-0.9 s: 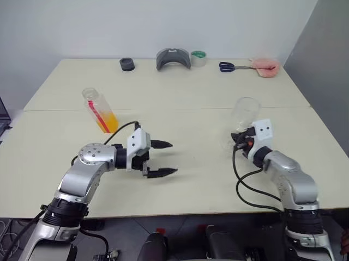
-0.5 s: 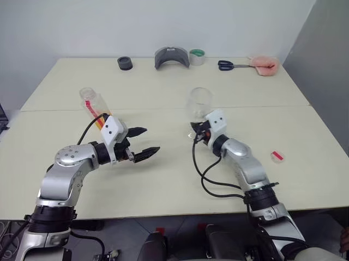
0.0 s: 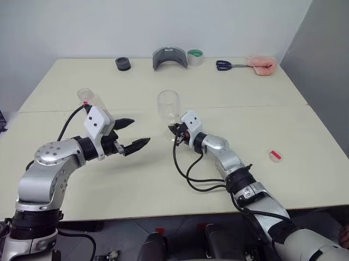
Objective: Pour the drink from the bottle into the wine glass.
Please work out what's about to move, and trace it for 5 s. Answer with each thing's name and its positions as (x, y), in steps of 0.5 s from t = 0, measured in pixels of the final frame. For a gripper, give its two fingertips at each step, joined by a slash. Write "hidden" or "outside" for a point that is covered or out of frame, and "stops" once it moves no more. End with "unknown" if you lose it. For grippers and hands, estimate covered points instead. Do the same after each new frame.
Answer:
clear wine glass: (170, 114) (170, 114) (172, 114) (174, 113) (179, 113) stops
clear bottle with red stripe: (97, 111) (97, 111) (99, 110) (101, 109) (106, 108) (106, 107) (107, 107) (107, 107) (107, 107) (132, 94) (149, 80)
left gripper: (135, 121)/(151, 139) (134, 119)/(150, 136) (132, 120)/(150, 135) (122, 132)/(144, 141) (97, 129)/(123, 133) (94, 121)/(120, 124) (92, 114)/(117, 116) (94, 107)/(118, 110) (98, 105)/(116, 108) (121, 95)/(140, 98) (144, 74)/(153, 88)
right gripper: (168, 127)/(174, 125) (163, 135)/(176, 123) (185, 141)/(199, 129) (189, 152)/(203, 136) (188, 158)/(198, 134) (185, 161)/(195, 136) (183, 162)/(192, 136) (182, 163)/(190, 136) (182, 160)/(191, 134) (182, 146)/(195, 120) (187, 128)/(203, 106)

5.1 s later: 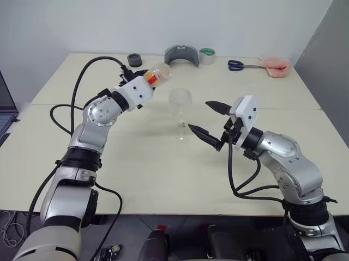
clear bottle with red stripe: (152, 78) (154, 74) (154, 70) (153, 65) (153, 62) (153, 59) (152, 61) (153, 64) (149, 73) (119, 91) (110, 109)
left gripper: (148, 70)/(155, 86) (154, 65)/(154, 84) (156, 59)/(152, 80) (155, 54)/(151, 76) (155, 52)/(151, 73) (155, 49)/(150, 71) (154, 51)/(150, 72) (154, 53)/(152, 74) (146, 65)/(152, 81) (109, 92)/(127, 94) (100, 108)/(120, 110)
right gripper: (188, 125)/(205, 103) (199, 125)/(214, 103) (210, 127)/(224, 103) (211, 127)/(225, 103) (209, 124)/(224, 100) (206, 120)/(222, 97) (206, 120)/(221, 98) (205, 121)/(220, 99) (199, 125)/(214, 101) (183, 141)/(194, 114) (167, 152)/(176, 124)

